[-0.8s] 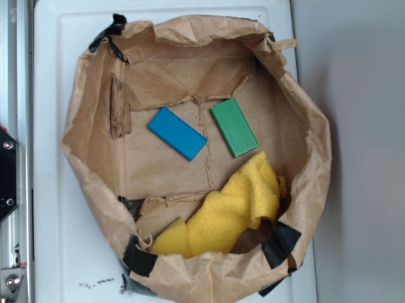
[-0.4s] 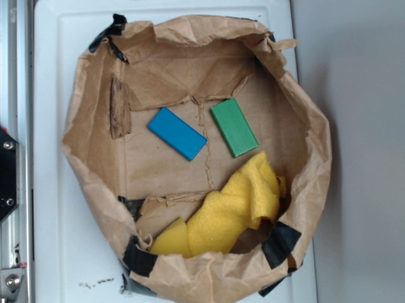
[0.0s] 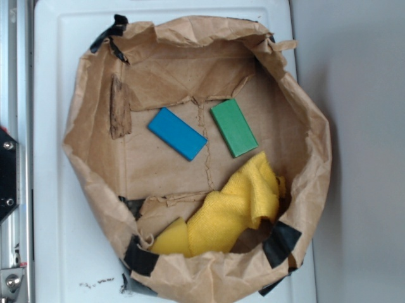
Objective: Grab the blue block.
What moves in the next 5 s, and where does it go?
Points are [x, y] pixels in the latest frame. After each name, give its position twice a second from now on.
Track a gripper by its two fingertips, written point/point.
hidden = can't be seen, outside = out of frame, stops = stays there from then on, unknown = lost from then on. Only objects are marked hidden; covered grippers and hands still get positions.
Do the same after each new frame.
black robot gripper: outside outside outside [117, 200]/[133, 85] [185, 173]/[219, 77] [190, 169]/[226, 76] [201, 157]/[236, 75] [187, 142]/[222, 70] [171, 137]/[203, 70] [167, 136]/[194, 72] [147, 144]/[175, 73]

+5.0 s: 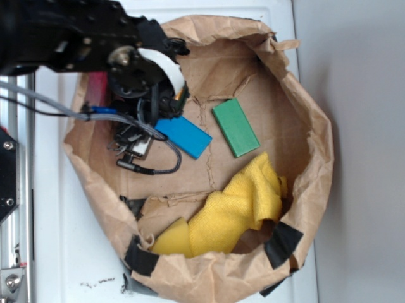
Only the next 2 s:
black robot gripper: [147, 144]/[175, 73] [141, 154]/[167, 74] [164, 170]/[182, 90] [183, 172]/[196, 103] [189, 158]/[197, 119]

